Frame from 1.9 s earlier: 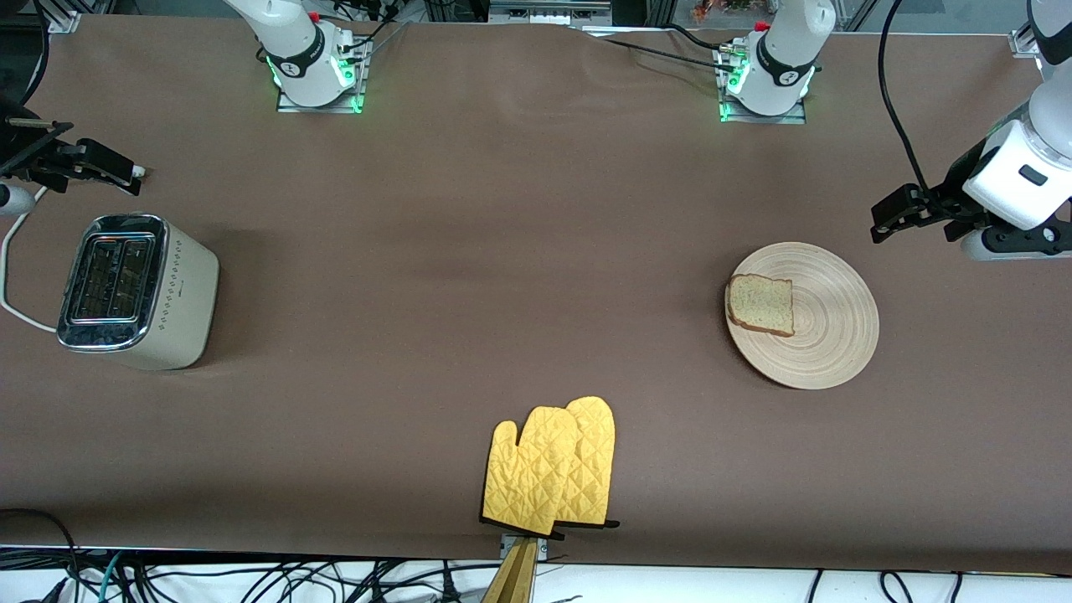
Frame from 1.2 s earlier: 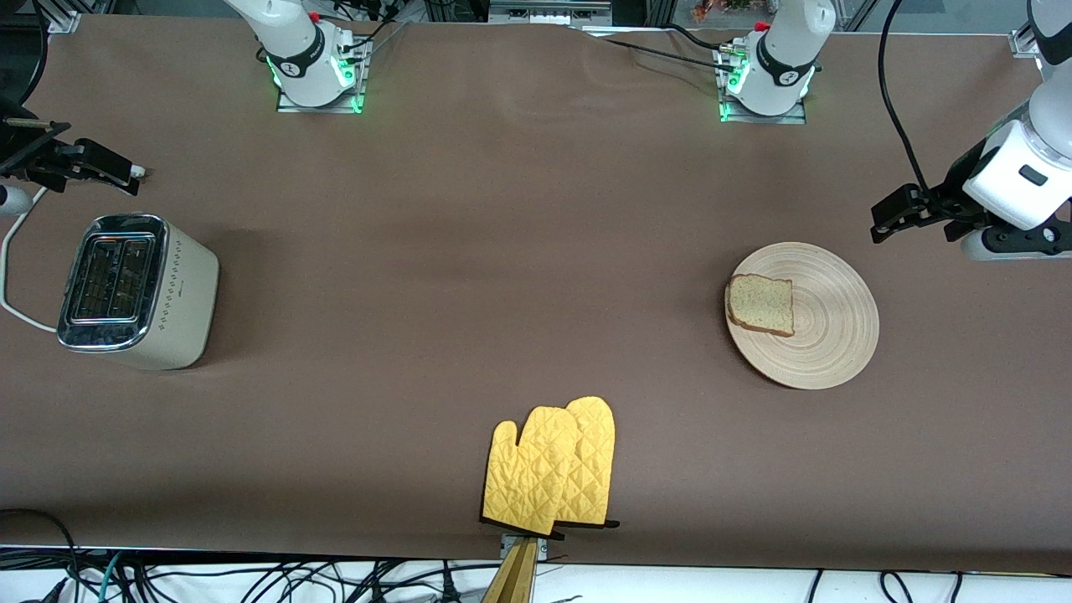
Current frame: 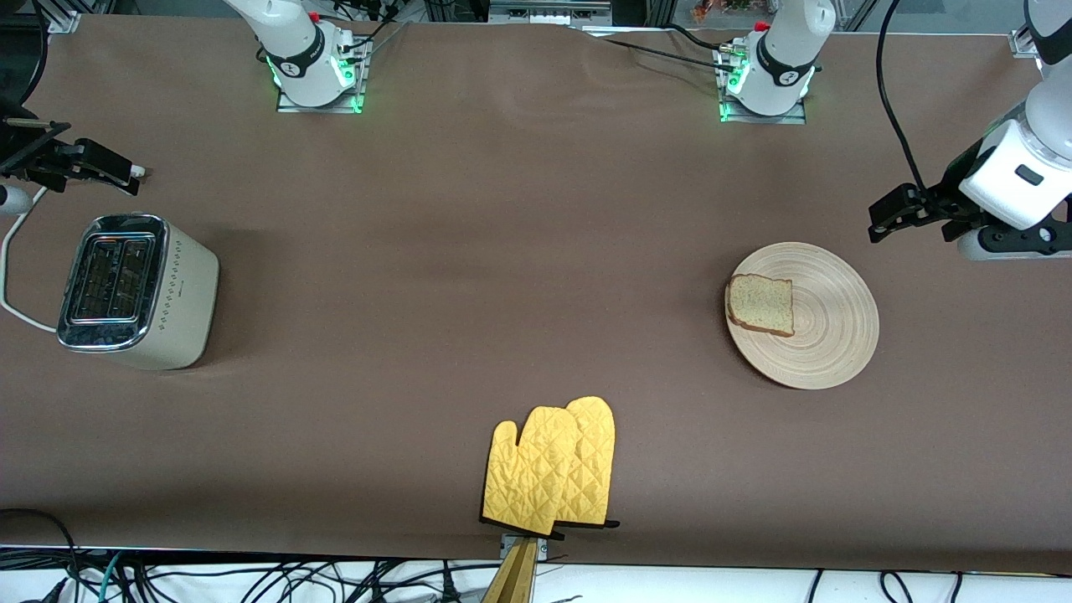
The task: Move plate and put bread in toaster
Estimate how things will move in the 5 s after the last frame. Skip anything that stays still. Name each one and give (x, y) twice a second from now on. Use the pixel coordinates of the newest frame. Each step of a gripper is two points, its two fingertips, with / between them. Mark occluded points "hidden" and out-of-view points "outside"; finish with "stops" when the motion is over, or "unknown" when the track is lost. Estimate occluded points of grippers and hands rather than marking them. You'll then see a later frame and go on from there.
robot's left gripper: (874, 235)/(941, 233) (864, 233)/(932, 233) (864, 233)/(932, 233) (864, 234)/(931, 234) (864, 255)/(934, 254) (866, 284)/(926, 284) (884, 305)/(925, 311) (884, 297)/(904, 307) (862, 302)/(872, 313) (840, 305)/(846, 320) (829, 309)/(831, 315)

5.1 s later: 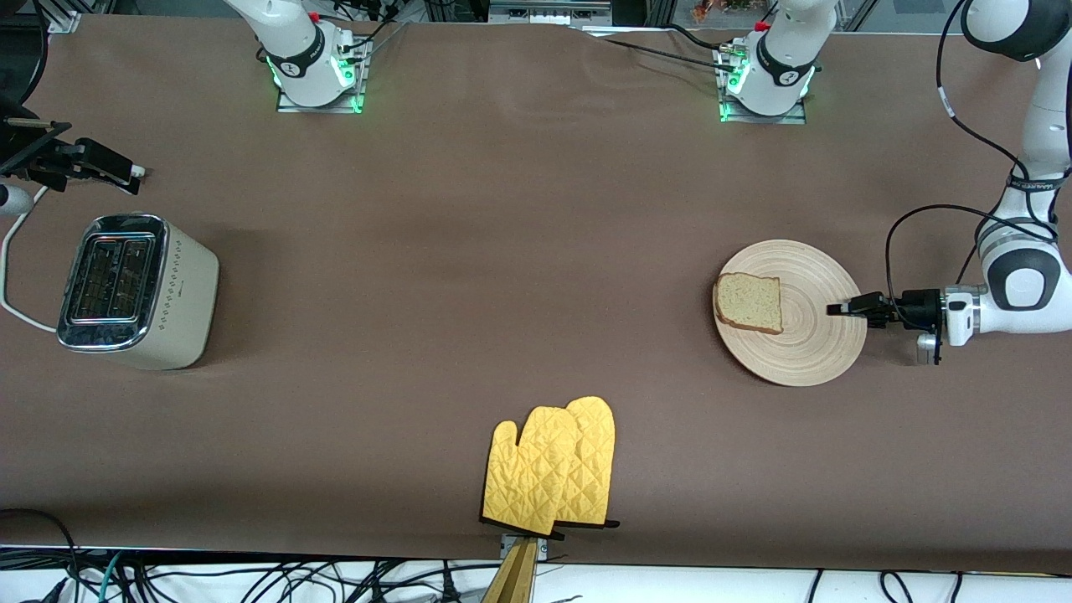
round wooden plate: (791, 312) (782, 309) (758, 307) (720, 305) (683, 302) (613, 299) (515, 308) (474, 297) stops
slice of bread: (749, 303) (740, 298) (717, 293) (682, 288) (647, 282) (580, 280) (483, 301) (444, 293) stops
robot's left gripper: (829, 310)/(830, 314) (826, 311)/(826, 313) (807, 311)/(808, 313) (791, 313)/(792, 315) (757, 316)/(757, 318) (660, 312)/(661, 314) (565, 313)/(567, 314) (522, 299)/(524, 300) (521, 303)/(533, 308) (580, 329)/(599, 339) (728, 293)/(748, 304)

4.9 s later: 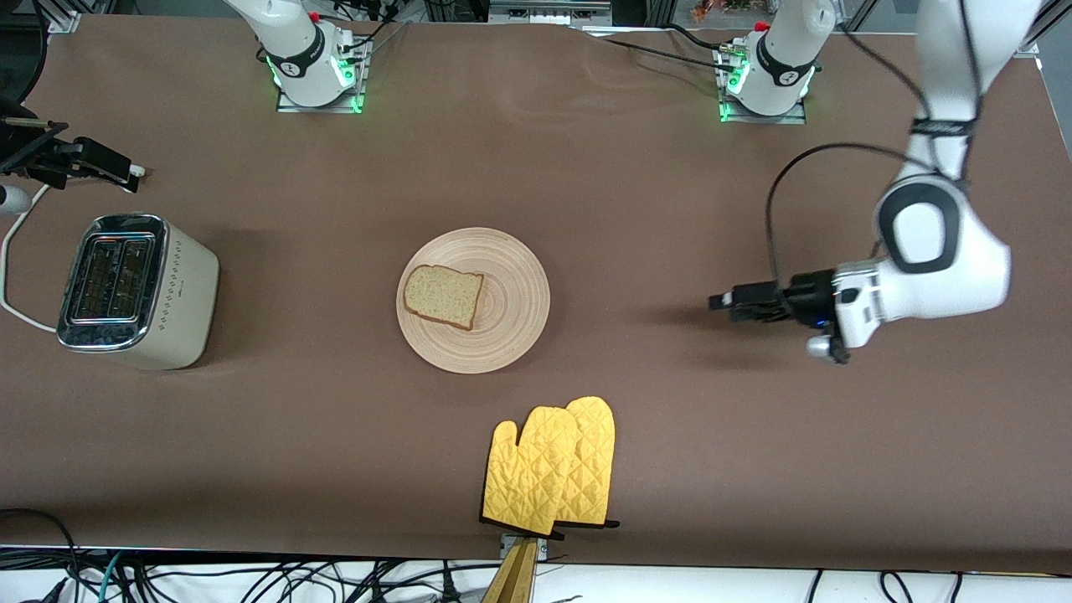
robot's left gripper: (708, 305)/(727, 315) (792, 247)/(826, 260) (909, 213)/(972, 224) (910, 211)/(976, 216) (895, 212)/(961, 215) (892, 215)/(957, 214) (893, 217)/(958, 216) (900, 218)/(966, 217) stops
robot's right gripper: (67, 183)/(133, 186) (68, 183)/(133, 186) (68, 183)/(134, 186) (69, 183)/(135, 186) (69, 183)/(135, 186) (69, 180)/(132, 184) (86, 191)/(147, 196) (126, 219)/(182, 222) stops

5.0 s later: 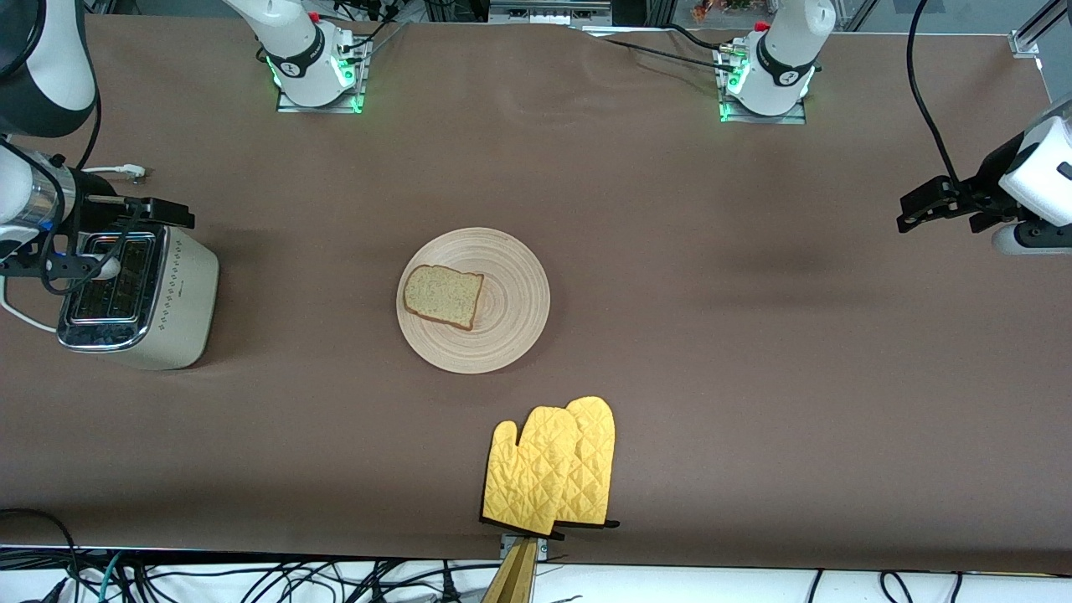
slice of bread: (444, 296) (444, 296) (444, 296) (444, 296) (444, 296) (444, 296) (444, 296) (445, 296) (440, 296) (410, 292) (348, 282)
robot's right gripper: (134, 220)/(190, 222) (192, 262)/(237, 264) (284, 283)/(322, 286) (353, 287)/(384, 290) (384, 289)/(408, 291) (392, 293)/(416, 295) (395, 294)/(417, 296) (403, 294)/(419, 295) (411, 295)/(414, 296) (407, 296)/(409, 296) (288, 266)/(290, 266)

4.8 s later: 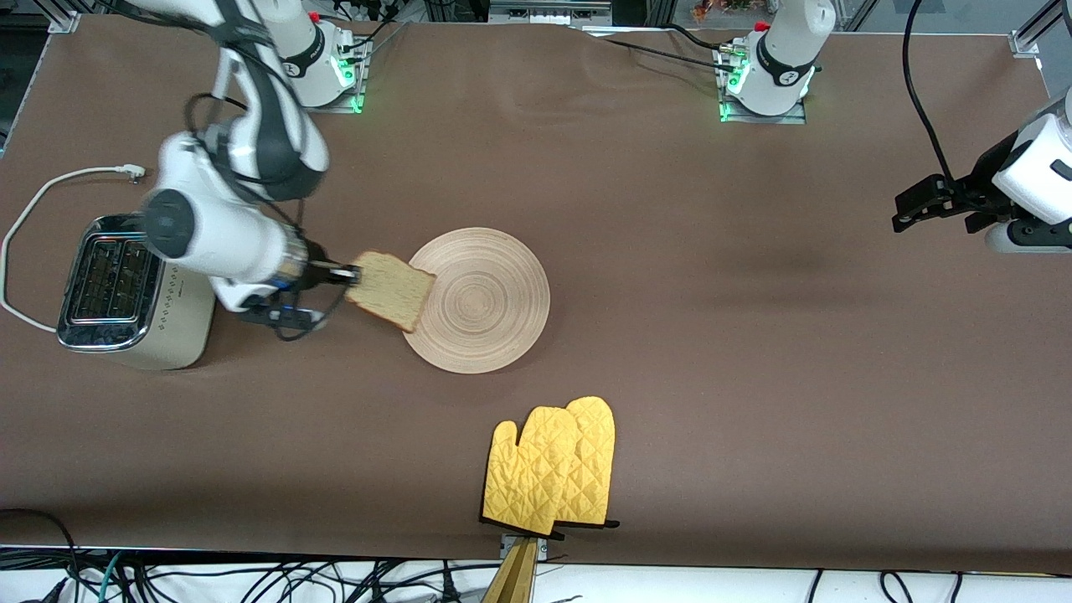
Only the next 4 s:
slice of bread: (390, 290) (261, 267) (155, 250) (104, 248) (106, 261) (112, 274) (114, 280) stops
robot's right gripper: (346, 280)/(348, 280) (194, 244)/(197, 245) (84, 237)/(88, 238) (36, 233)/(40, 233) (44, 246)/(47, 247) (57, 265)/(60, 266) (44, 273)/(78, 276) (84, 236)/(154, 245) (111, 205)/(175, 206)

